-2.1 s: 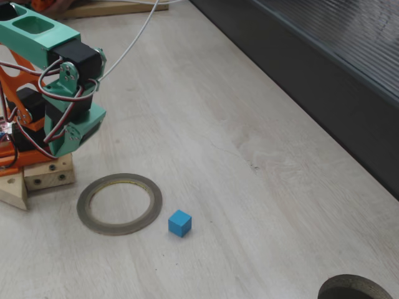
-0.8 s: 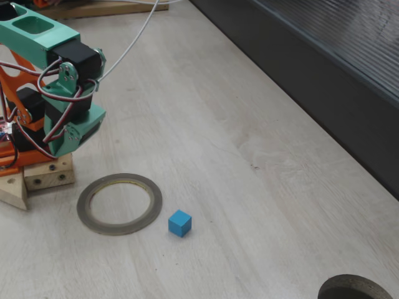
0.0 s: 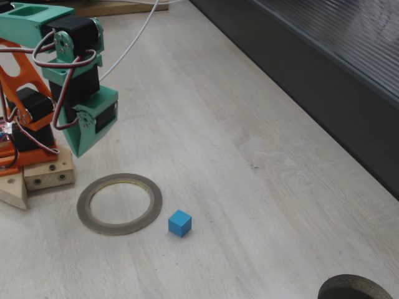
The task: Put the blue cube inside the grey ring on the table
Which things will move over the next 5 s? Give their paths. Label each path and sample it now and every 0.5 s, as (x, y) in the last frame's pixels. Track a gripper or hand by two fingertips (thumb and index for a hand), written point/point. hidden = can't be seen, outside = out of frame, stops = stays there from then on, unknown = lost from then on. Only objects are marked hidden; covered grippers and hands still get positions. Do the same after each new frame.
gripper: (95, 161)/(95, 161) (122, 175)/(122, 175) (130, 185)/(130, 185) (130, 186)/(130, 186) (140, 198)/(140, 198) (148, 199)/(148, 199) (151, 199)/(151, 199) (169, 216)/(169, 216) (176, 232)/(176, 232) (171, 241)/(171, 241) (171, 241)/(171, 241)

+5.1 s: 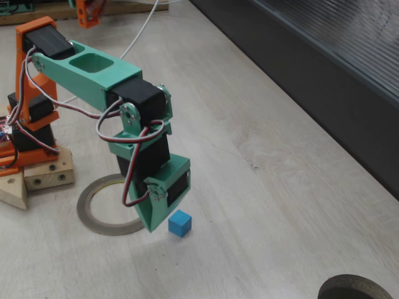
blue cube: (180, 223) (180, 223) (180, 223) (180, 223) (180, 223) (180, 223) (180, 223) (180, 223) (180, 223) (176, 221) (172, 219)
hand on the left: outside outside outside outside (74, 2)/(77, 10) (75, 2)/(79, 11) (79, 3)/(84, 13) (85, 4)/(91, 15) (89, 6)/(96, 18) (92, 7)/(97, 21) (93, 9)/(98, 21)
hand on the right: (87, 10)/(99, 16) (90, 10)/(100, 17) (87, 9)/(99, 15) (88, 11)/(98, 18) (88, 13)/(97, 21) (89, 14)/(99, 21) (93, 14)/(103, 21) (99, 13)/(109, 20) (101, 17)/(109, 25) (101, 21)/(109, 28) (101, 21)/(108, 28)
gripper: (171, 241)/(171, 241) (171, 241)/(171, 241) (171, 242)/(171, 242) (171, 242)/(171, 242) (171, 242)/(171, 242) (170, 242)/(159, 253) (161, 235)/(139, 257) (164, 232)/(143, 254) (172, 224)/(153, 246) (166, 232)/(148, 254) (164, 233)/(147, 254)

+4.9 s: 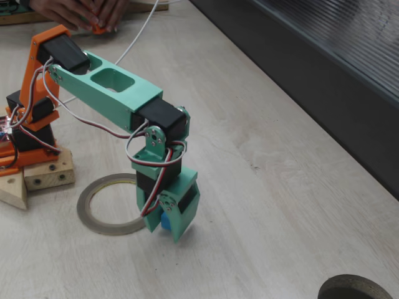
blue cube: (172, 219) (171, 219) (169, 218) (167, 217) (170, 187) (162, 182) (144, 178) (110, 174) (108, 176) (116, 183) (120, 189)
hand on the left: (94, 9)/(98, 22) (90, 8)/(95, 19) (86, 6)/(91, 16) (82, 4)/(87, 13) outside outside outside outside outside outside outside
hand on the right: (102, 23)/(109, 29) (98, 17)/(105, 23) (95, 13)/(102, 19) (92, 8)/(98, 15) outside outside outside outside outside outside (68, 11)/(78, 17)
gripper: (164, 233)/(147, 254) (164, 233)/(147, 254) (164, 232)/(157, 241) (164, 232)/(159, 239) (177, 212)/(171, 219) (178, 208)/(172, 215) (151, 195)/(144, 202) (105, 188)/(99, 194) (114, 196)/(108, 202) (127, 205)/(121, 211) (125, 207)/(118, 213)

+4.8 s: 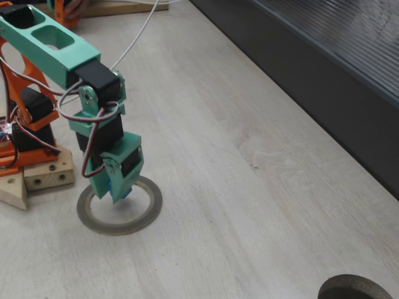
blue cube: (120, 188) (120, 191) (120, 191) (120, 191) (123, 193) stops
hand on the right: (67, 9)/(76, 16) (70, 12)/(81, 17) (68, 11)/(76, 17) (69, 12)/(75, 18) (69, 13)/(76, 18) (70, 14)/(77, 19) (69, 12)/(77, 17) (69, 4)/(78, 7) outside outside outside
gripper: (126, 206)/(119, 212) (124, 208)/(118, 214) (124, 208)/(118, 214) (124, 208)/(117, 214) (123, 207)/(117, 213) (122, 207)/(105, 223) (118, 205)/(100, 222) (118, 205)/(100, 222) (118, 189)/(99, 207) (116, 177)/(96, 194) (116, 177)/(96, 194)

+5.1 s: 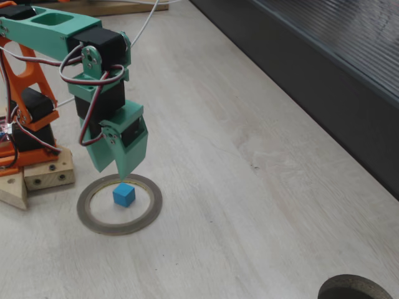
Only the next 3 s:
gripper: (116, 177)/(96, 194) (115, 175)/(115, 176) (105, 173)/(105, 173) (81, 164)/(81, 164) (80, 165)/(80, 165) (69, 163)/(69, 163) (66, 163)/(66, 163)

